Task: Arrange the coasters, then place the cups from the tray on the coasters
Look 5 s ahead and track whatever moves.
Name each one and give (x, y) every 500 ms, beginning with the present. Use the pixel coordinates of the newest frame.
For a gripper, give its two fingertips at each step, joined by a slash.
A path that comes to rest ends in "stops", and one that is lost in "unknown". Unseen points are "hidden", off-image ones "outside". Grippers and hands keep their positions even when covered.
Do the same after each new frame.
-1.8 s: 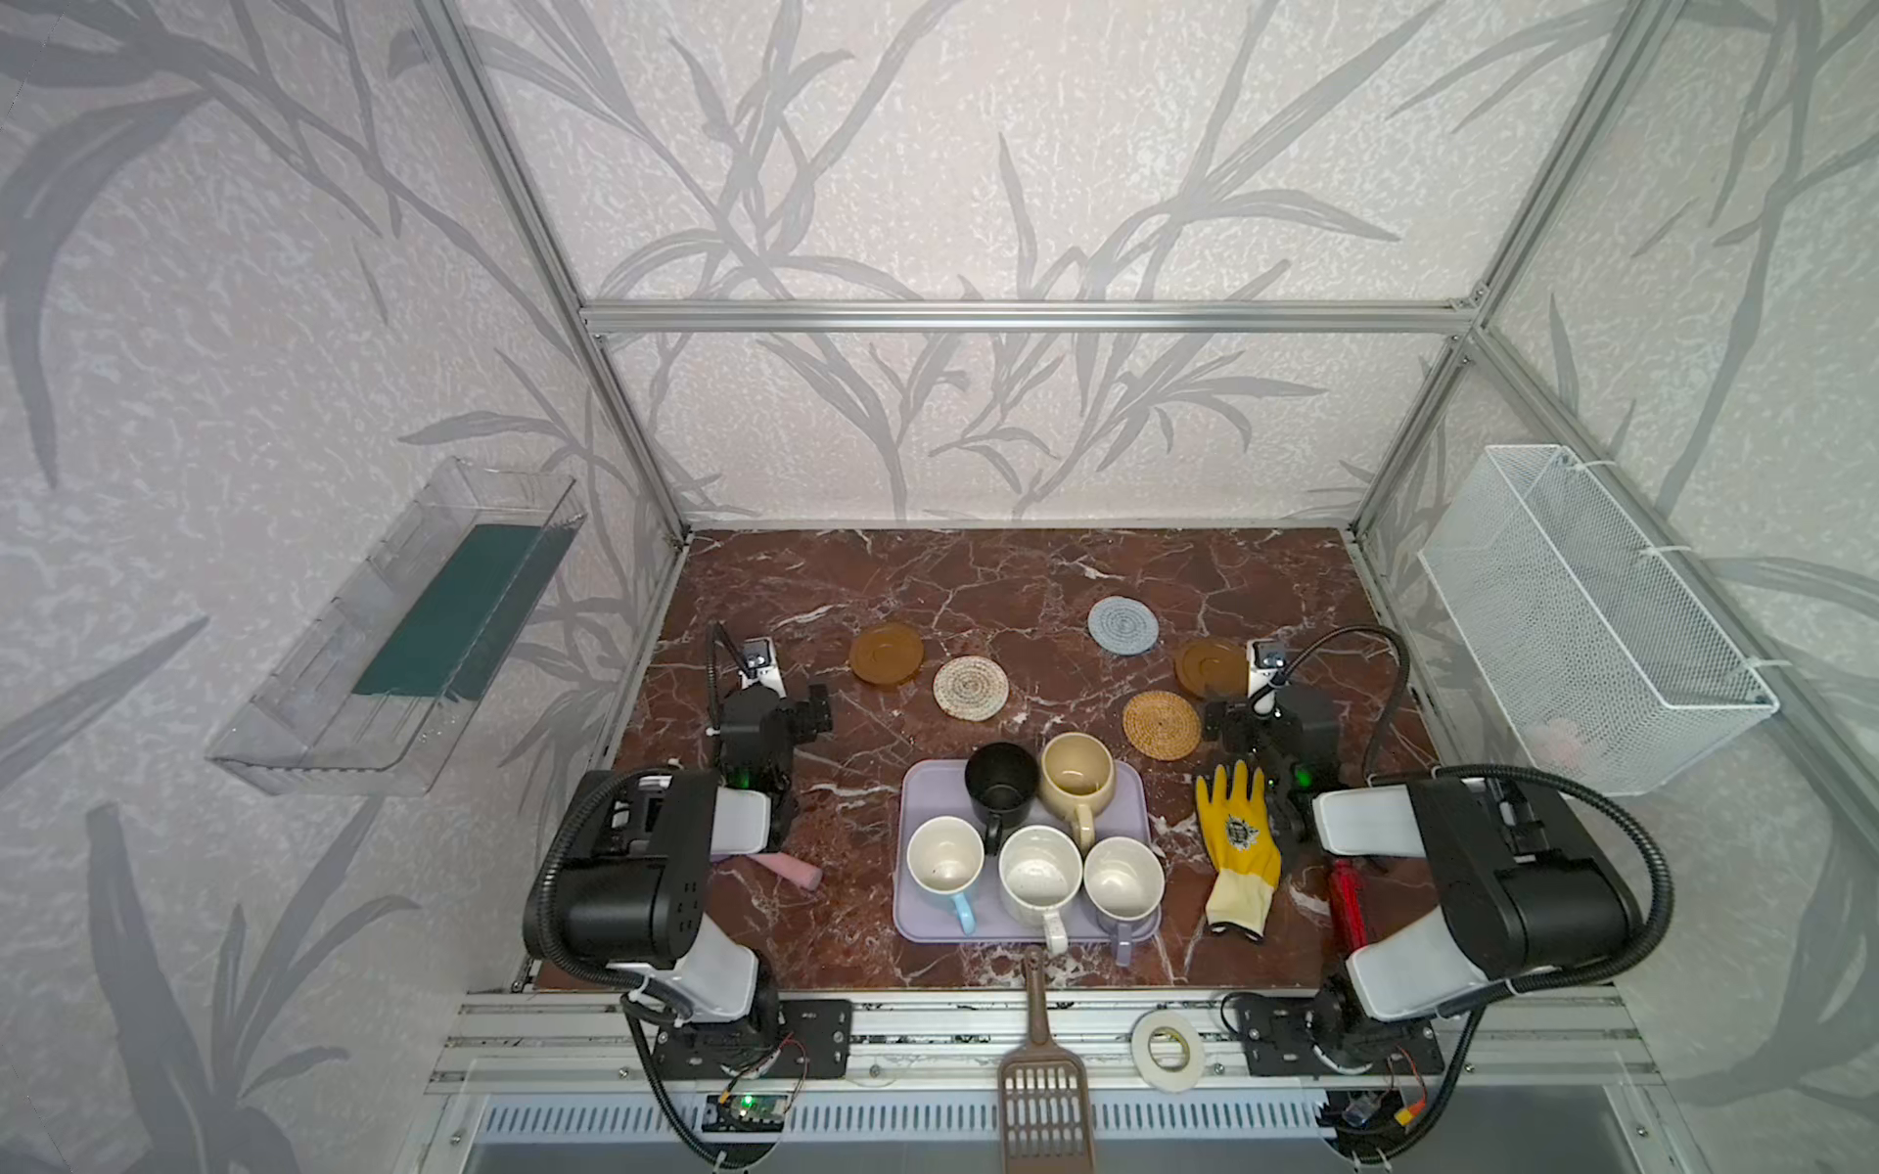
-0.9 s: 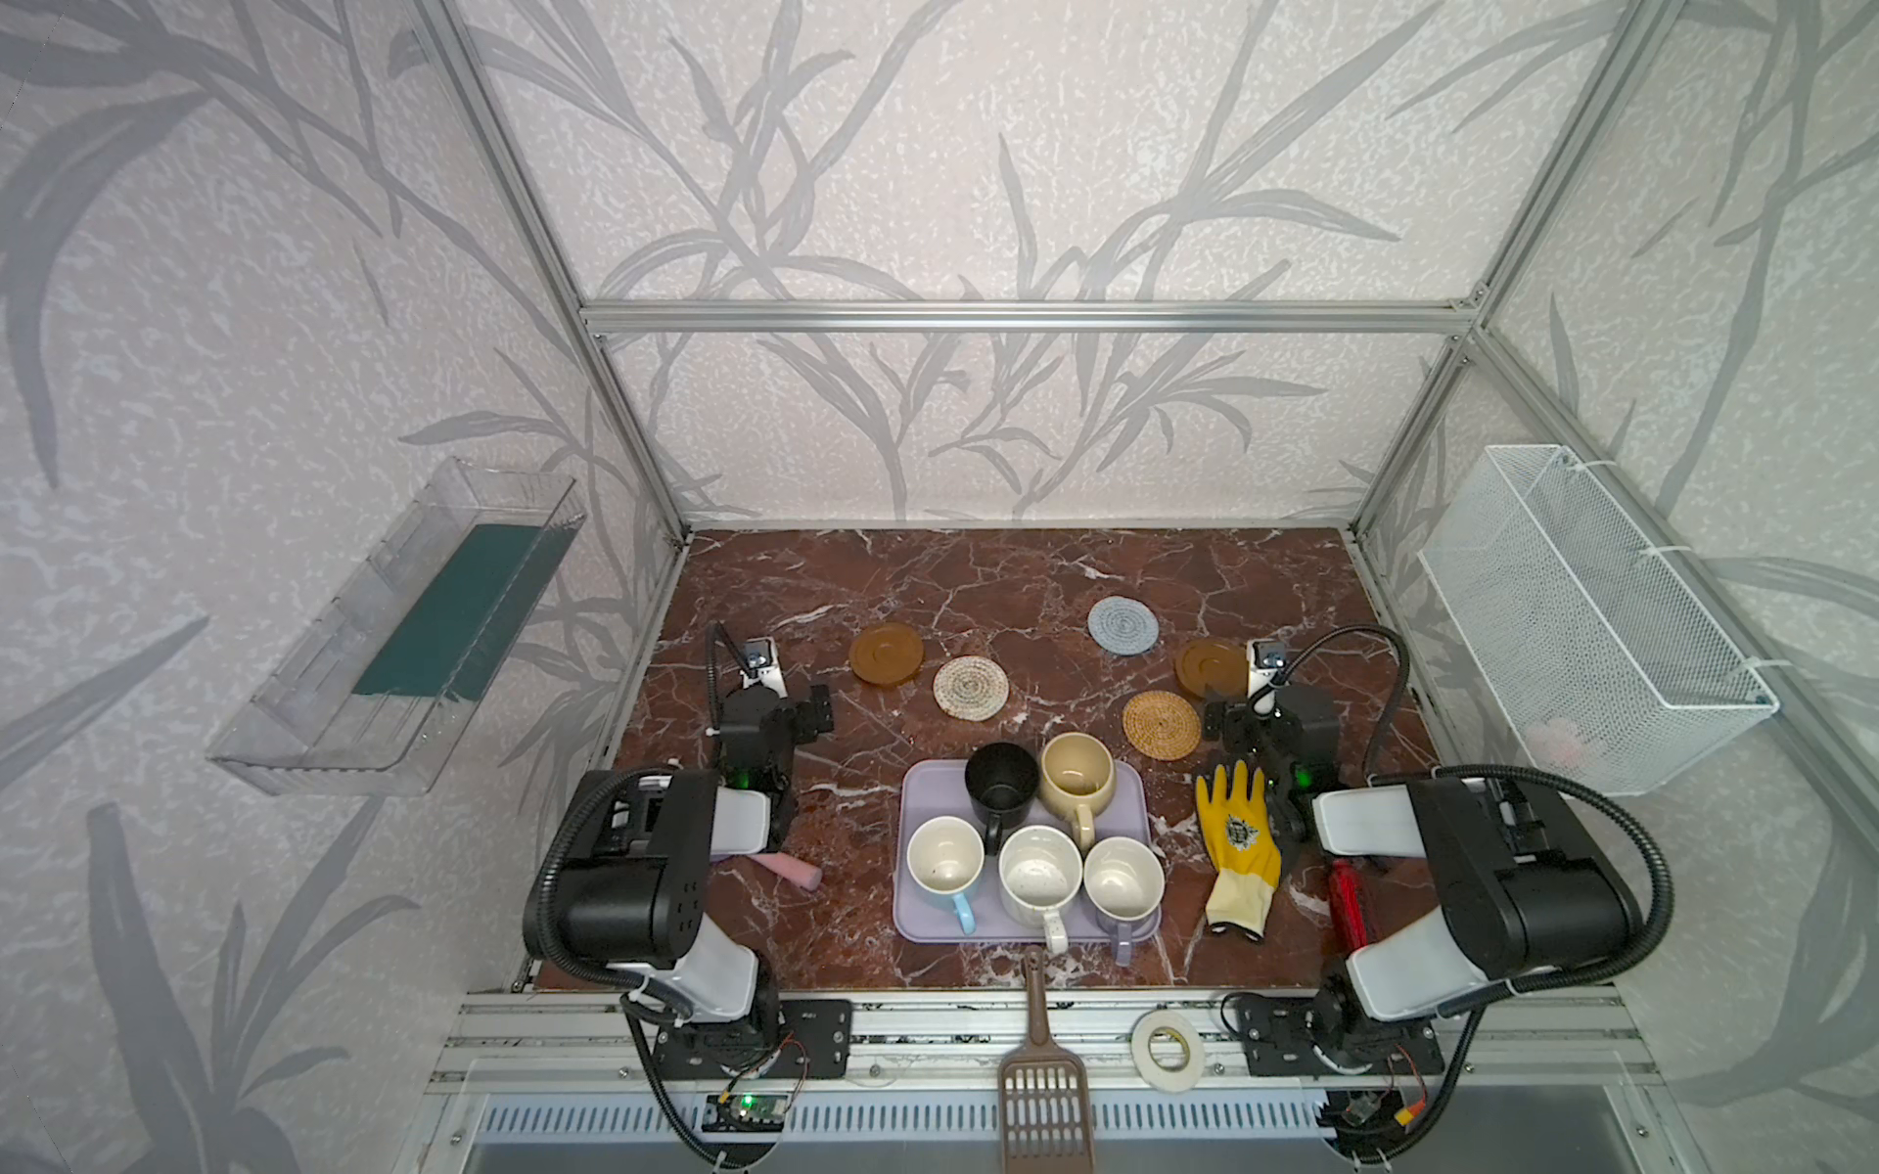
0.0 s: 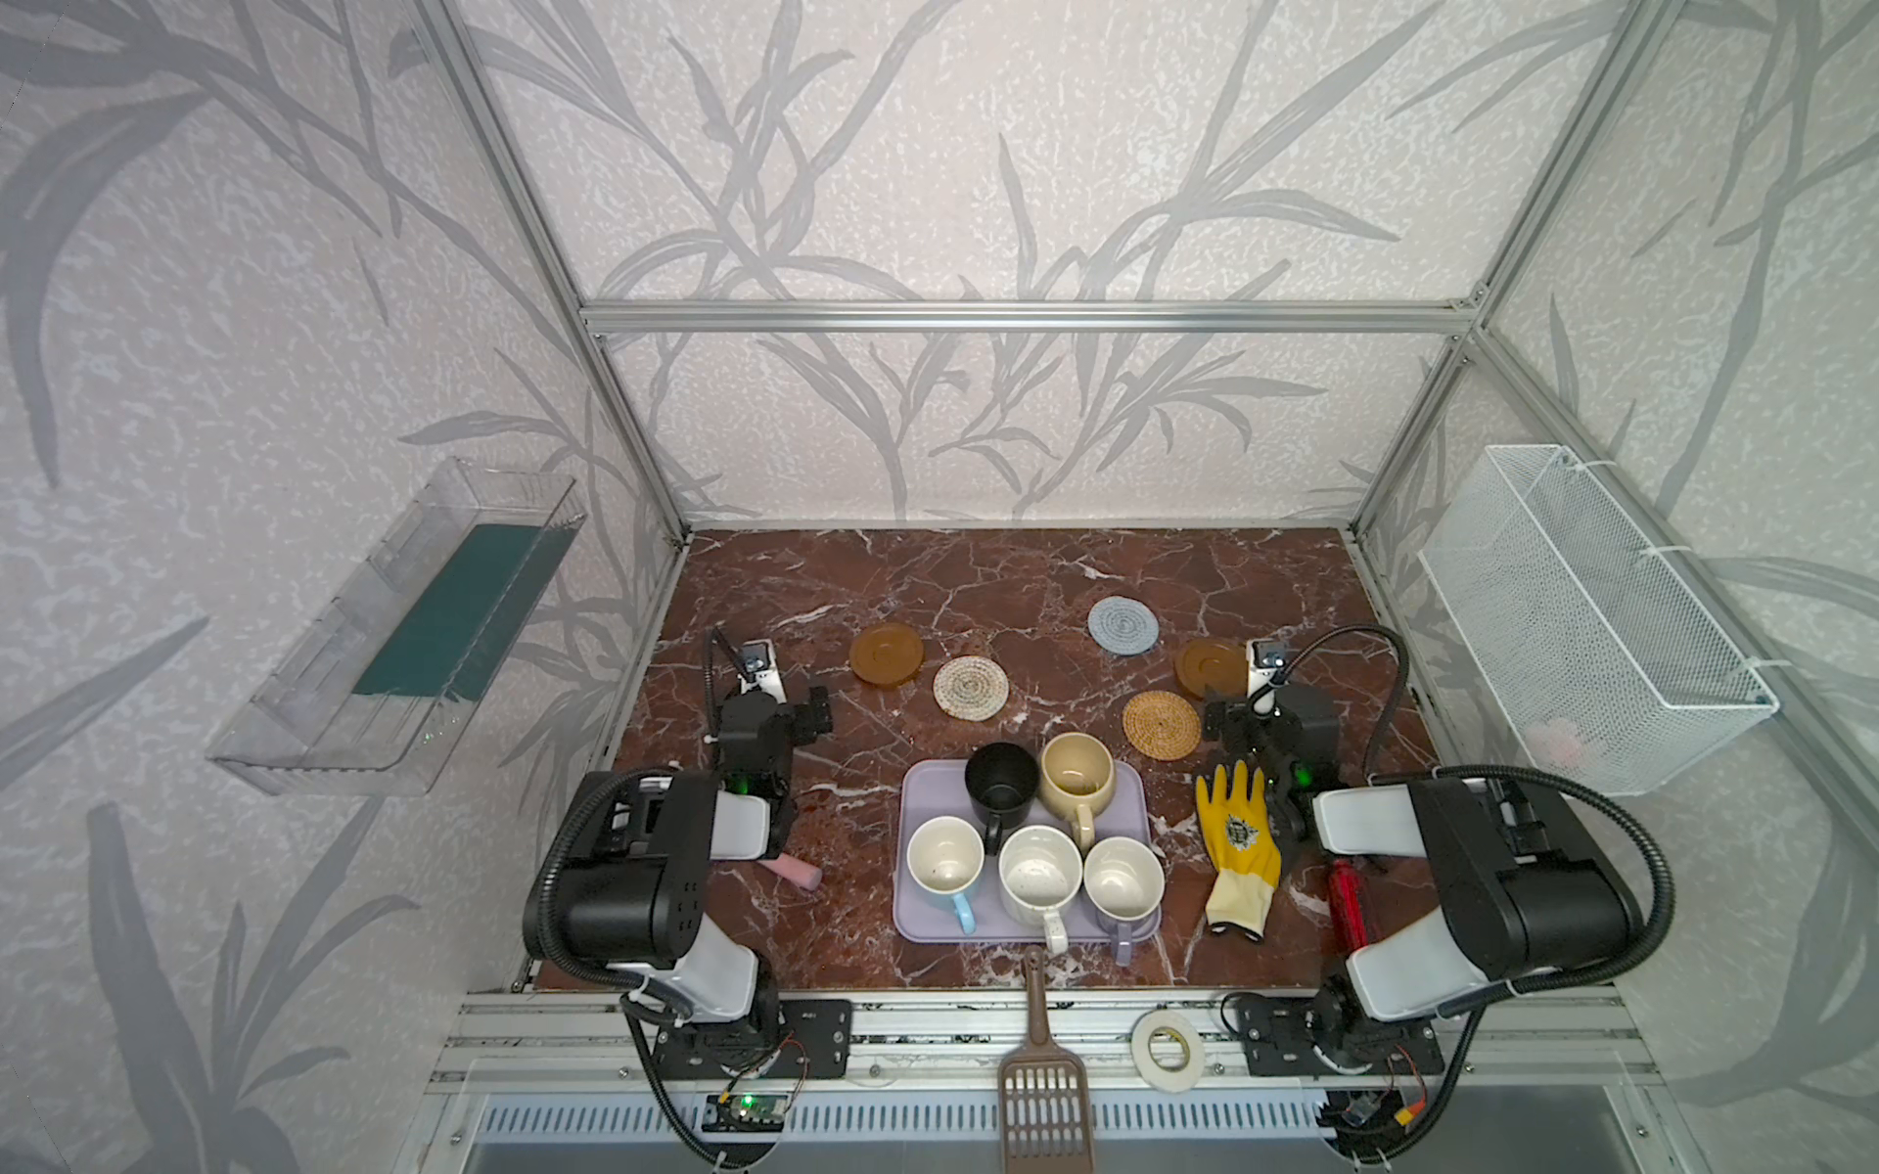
robot's left gripper: (739, 686)/(810, 677) (723, 671)/(799, 659) (765, 627)/(828, 599) (831, 659)/(884, 634) (844, 662)/(885, 645) (844, 671)/(879, 659) (846, 680)/(874, 671) (833, 695)/(866, 686) (821, 667)/(872, 653) (900, 652)/(954, 653) (931, 657)/(973, 664)
robot's right gripper: (1209, 688)/(1281, 683) (1224, 660)/(1301, 657) (1211, 652)/(1281, 656) (1121, 668)/(1186, 659) (1065, 679)/(1126, 665) (1055, 680)/(1115, 664) (1055, 679)/(1115, 664) (1045, 686)/(1105, 669) (1054, 674)/(1115, 657) (1076, 664)/(1138, 646) (1080, 660)/(1142, 647)

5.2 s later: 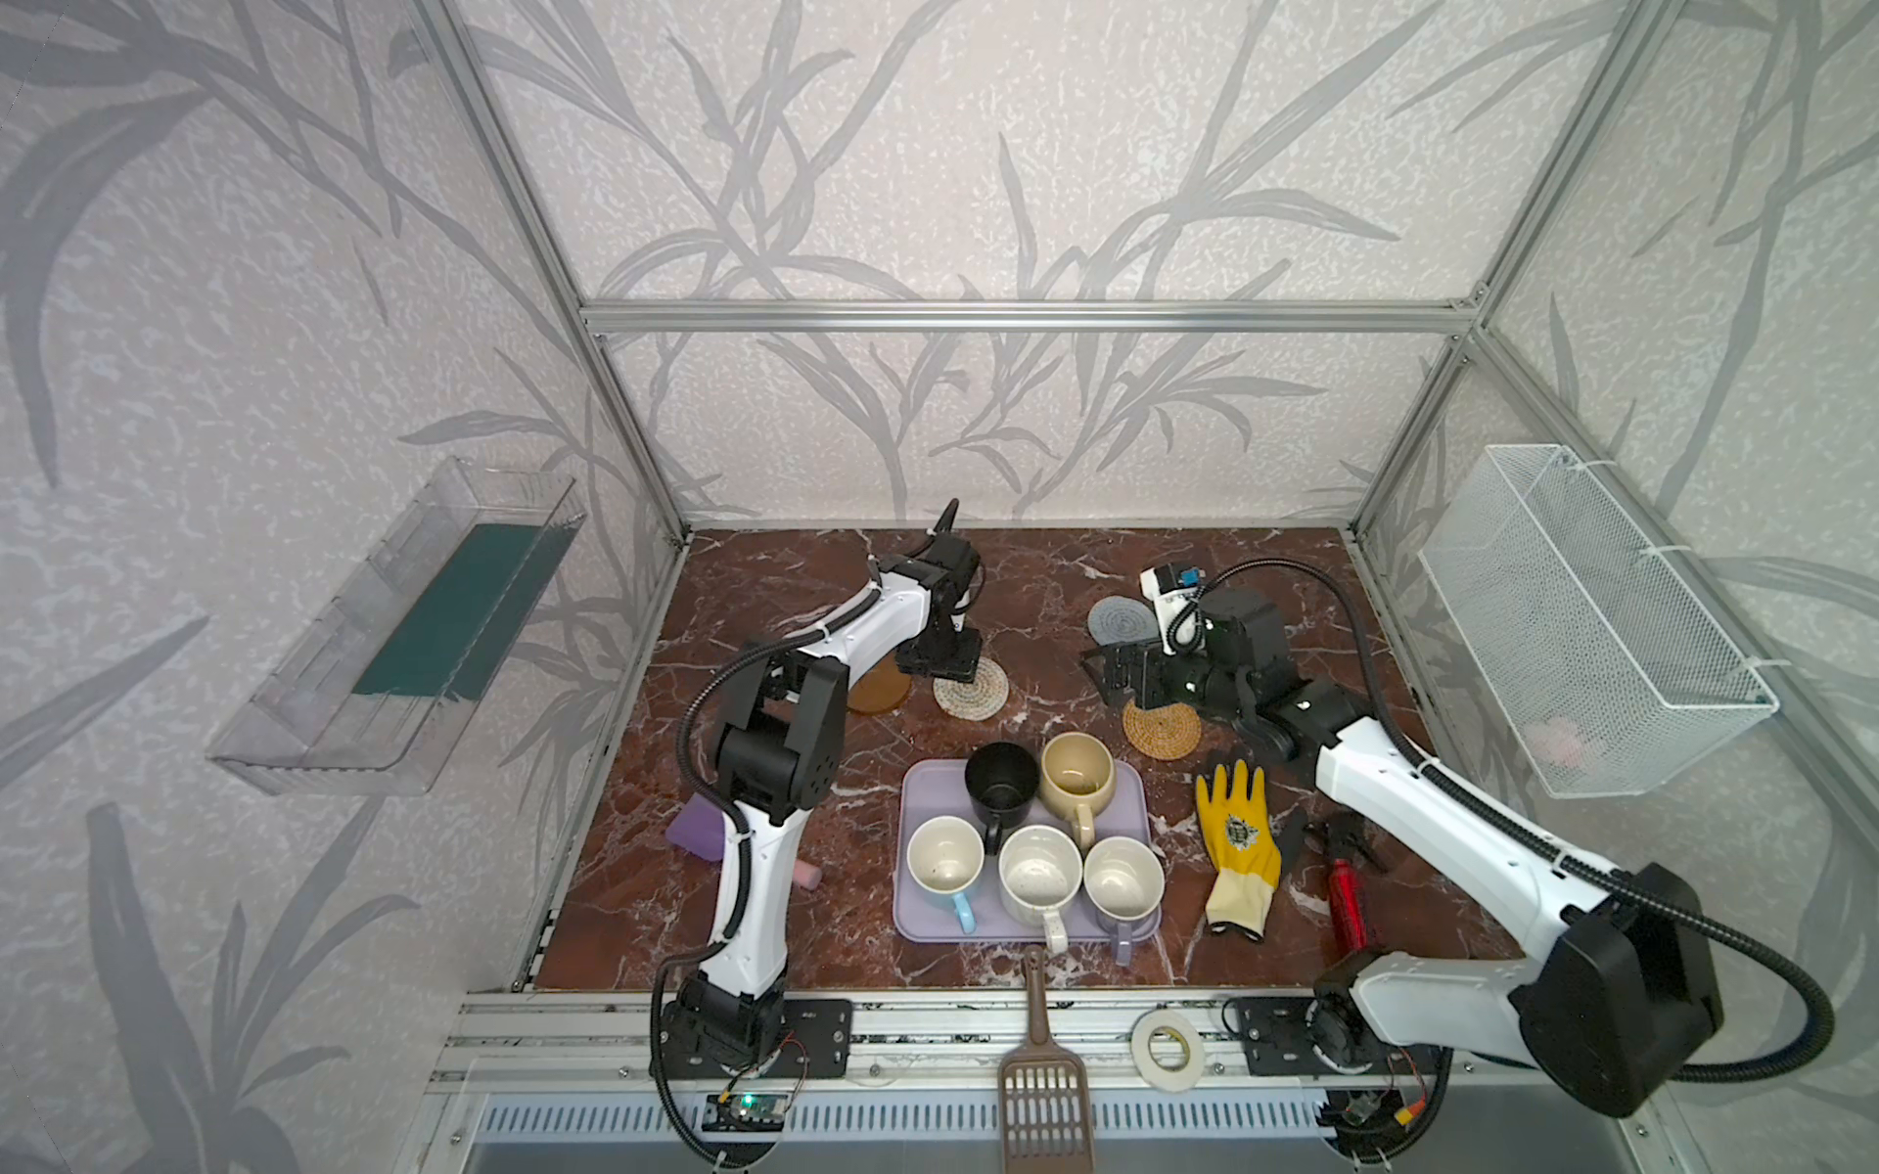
blue-grey coaster: (1122, 625) (1122, 625) (1122, 625) (1122, 625) (1122, 625) (1122, 625) (1122, 625) (1122, 625) (1119, 630) (1091, 650) (1067, 665)
robot's left gripper: (933, 672)/(971, 678) (936, 679)/(970, 685) (938, 667)/(965, 671) (934, 665)/(964, 668) (927, 606)/(995, 599) (972, 598)/(1032, 572) (994, 595)/(1054, 571) (994, 591)/(1056, 571) (992, 598)/(1055, 577) (973, 626)/(1039, 606) (966, 634)/(1033, 616)
robot's right gripper: (1081, 658)/(1142, 647) (1081, 663)/(1142, 653) (1085, 666)/(1146, 657) (1086, 667)/(1147, 657) (1103, 656)/(1164, 650) (1127, 606)/(1188, 608) (1112, 607)/(1156, 606) (1113, 626)/(1141, 622) (1101, 645)/(1125, 639) (1076, 665)/(1095, 659) (1036, 694)/(1055, 686)

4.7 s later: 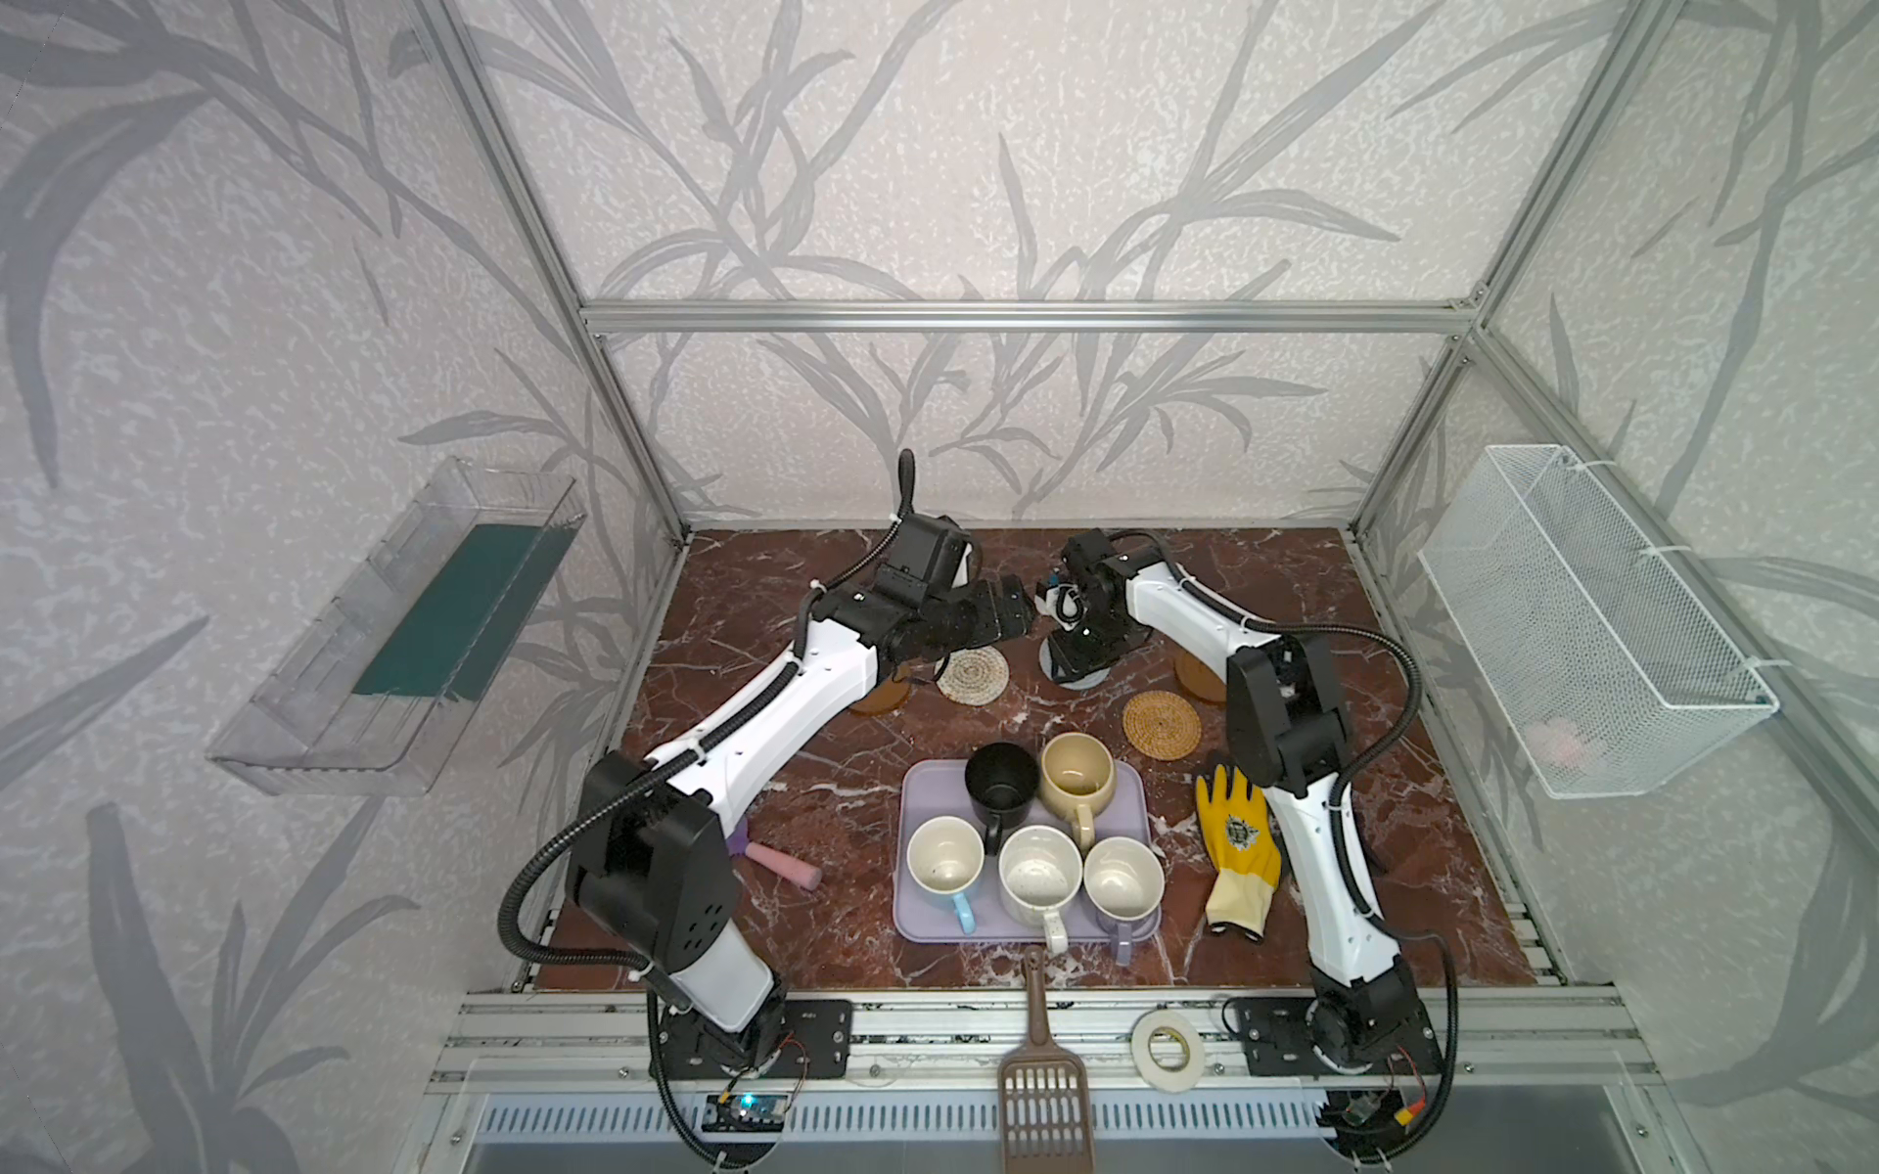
tan wicker coaster: (1163, 725) (1163, 725) (1163, 725) (1163, 725) (1163, 725) (1163, 725) (1163, 725) (1154, 710) (1142, 691) (1135, 677) (1135, 675)
robot's left gripper: (970, 631)/(1036, 611) (962, 639)/(1029, 621) (958, 643)/(1026, 626) (952, 640)/(1021, 624) (959, 653)/(1025, 635) (1014, 684)/(1085, 682) (1047, 683)/(1117, 684) stops
robot's right gripper: (1052, 681)/(1071, 674) (1035, 696)/(1054, 688) (1029, 694)/(1048, 687) (1023, 682)/(1048, 674) (1047, 668)/(1109, 649) (1126, 712)/(1192, 712) (1150, 724)/(1180, 727) (1142, 724)/(1164, 726) (1132, 699)/(1153, 700) (1128, 683)/(1149, 684) (1126, 682)/(1148, 683)

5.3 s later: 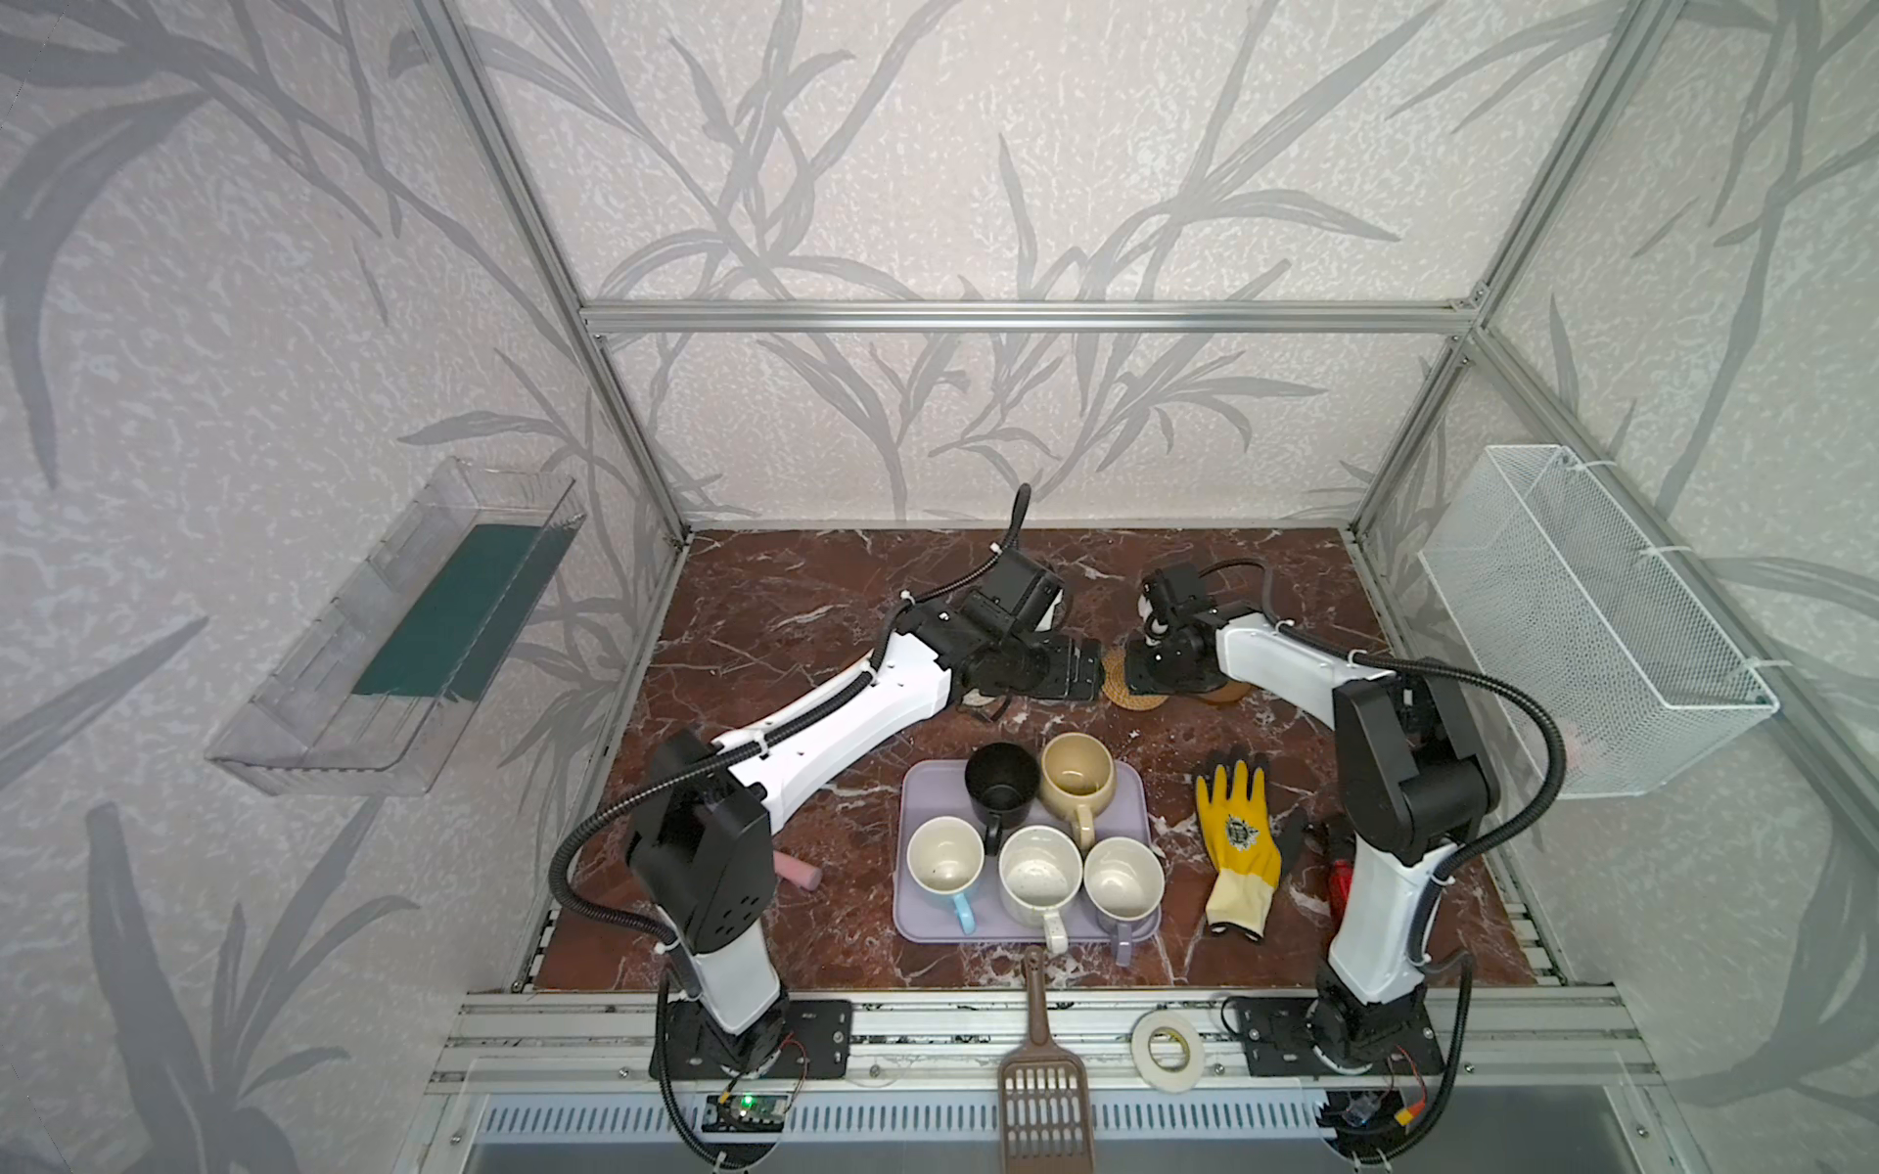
robot's left gripper: (1031, 676)/(1104, 678) (1037, 670)/(1110, 671) (1046, 665)/(1118, 666) (1048, 663)/(1121, 662) (1047, 669)/(1118, 668) (1041, 670)/(1113, 669) (1039, 673)/(1110, 672) (1035, 670)/(1108, 669) (989, 668)/(1065, 667) (941, 715)/(1016, 720) (976, 787)/(1024, 798)
robot's right gripper: (1128, 679)/(1156, 680) (1179, 652)/(1206, 654) (1195, 660)/(1213, 661) (1200, 671)/(1210, 671) (1203, 677)/(1212, 677) (1207, 678)/(1216, 678) (1211, 682)/(1220, 682) (1204, 658)/(1228, 657) (1174, 617)/(1244, 613) (1111, 676)/(1171, 663) (1107, 717)/(1168, 706)

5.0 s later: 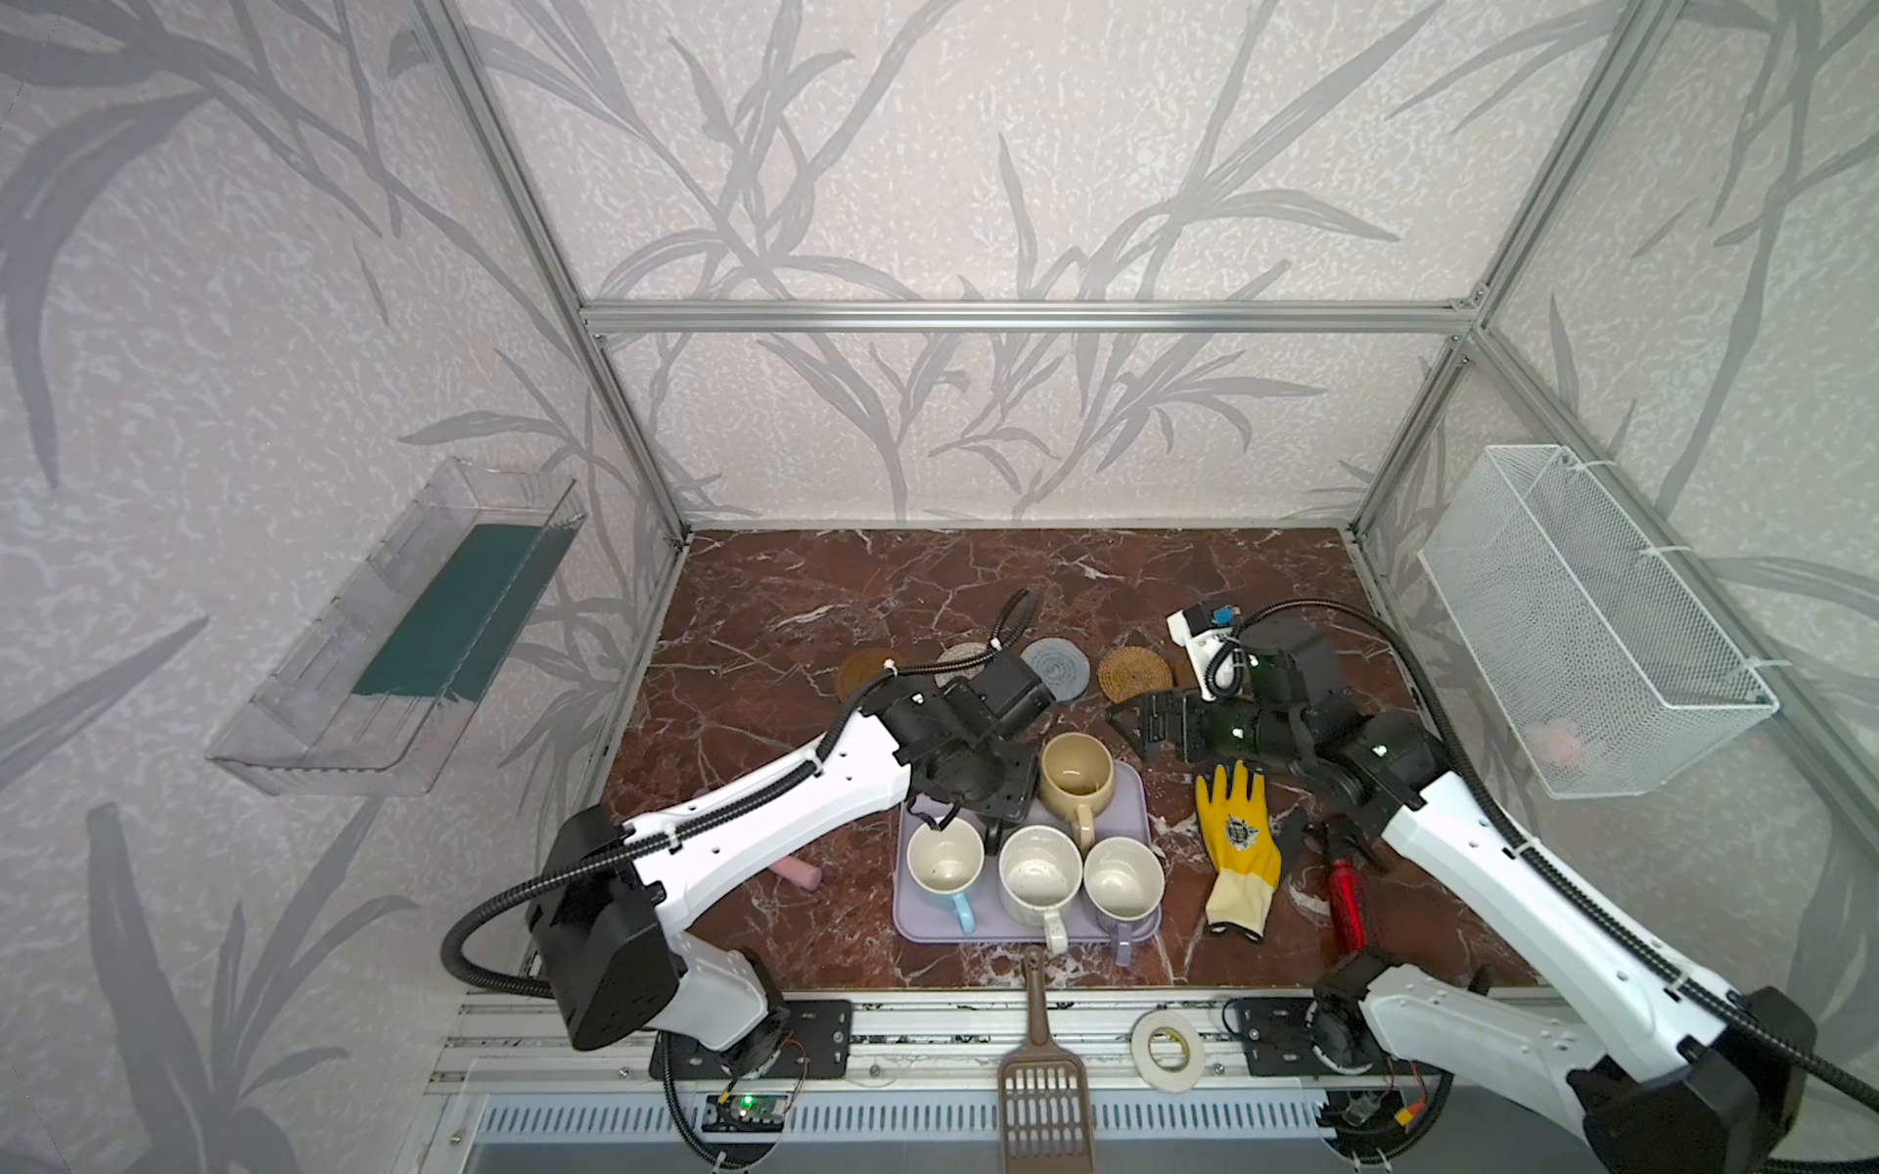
robot's left gripper: (976, 784)/(1024, 795) (980, 807)/(1012, 814) (975, 817)/(1003, 824) (982, 821)/(1002, 827) (984, 823)/(1003, 828) (983, 818)/(1001, 824) (979, 817)/(996, 822) (982, 817)/(994, 821) (973, 800)/(984, 803) (939, 761)/(951, 763) (883, 715)/(895, 714)
robot's right gripper: (1106, 716)/(1167, 704) (1109, 723)/(1169, 713) (1106, 726)/(1165, 719) (1107, 729)/(1166, 721) (1106, 731)/(1165, 724) (1106, 732)/(1165, 724) (1106, 732)/(1165, 725) (1105, 734)/(1165, 726) (1104, 733)/(1163, 726) (1086, 736)/(1139, 721) (1039, 722)/(1092, 703)

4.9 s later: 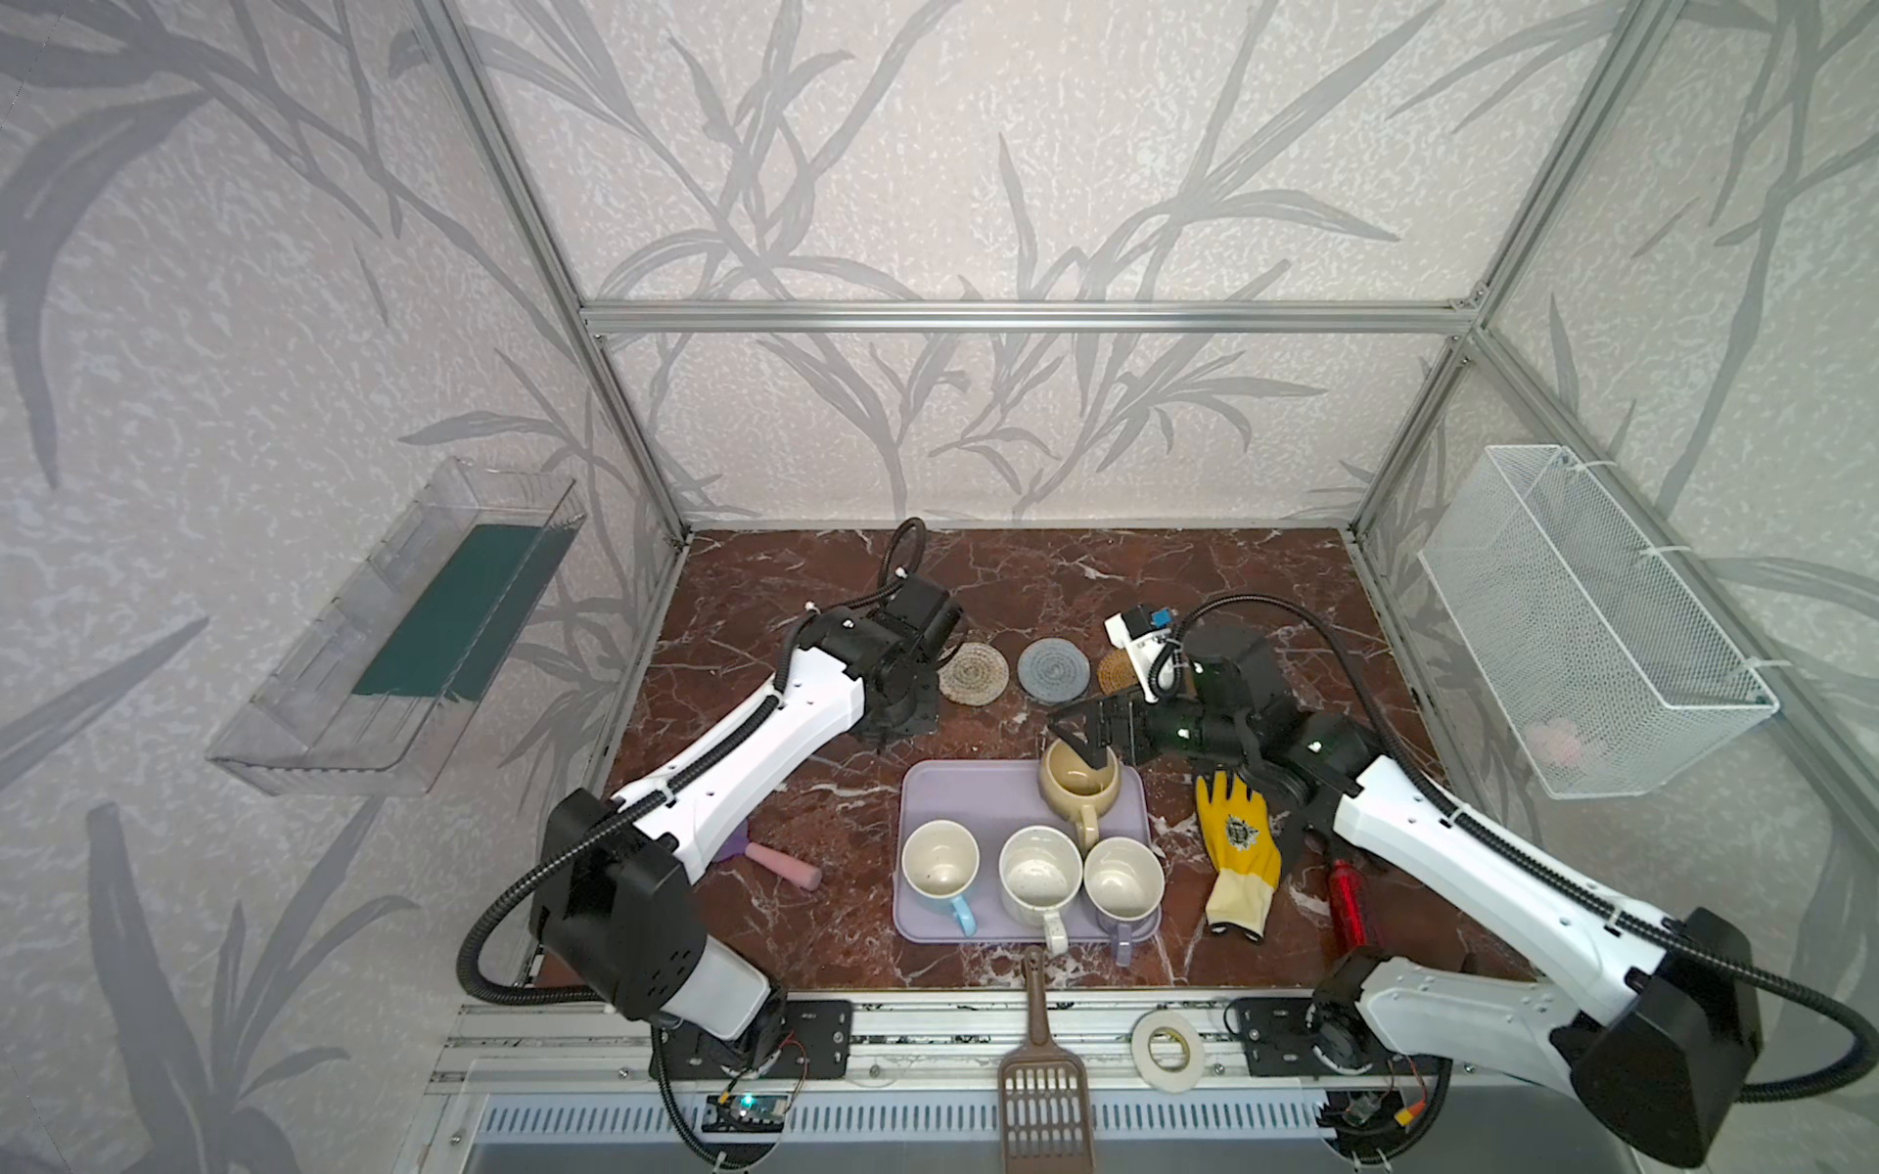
robot's left gripper: (889, 719)/(901, 719) (873, 694)/(884, 694) (871, 685)/(881, 685) (864, 694)/(874, 694) (862, 694)/(872, 693) (850, 696)/(874, 694) (821, 689)/(893, 683) (829, 663)/(905, 650) (891, 718)/(961, 711) (944, 761)/(1008, 746) (970, 760)/(1031, 743)
robot's right gripper: (1047, 722)/(1100, 704) (993, 695)/(1049, 683) (982, 691)/(1038, 682) (983, 694)/(1039, 684) (983, 696)/(1040, 686) (983, 698)/(1039, 688) (990, 712)/(1049, 699) (1030, 753)/(1097, 722) (1068, 803)/(1131, 779) (1073, 814)/(1107, 802) (1080, 821)/(1100, 814)

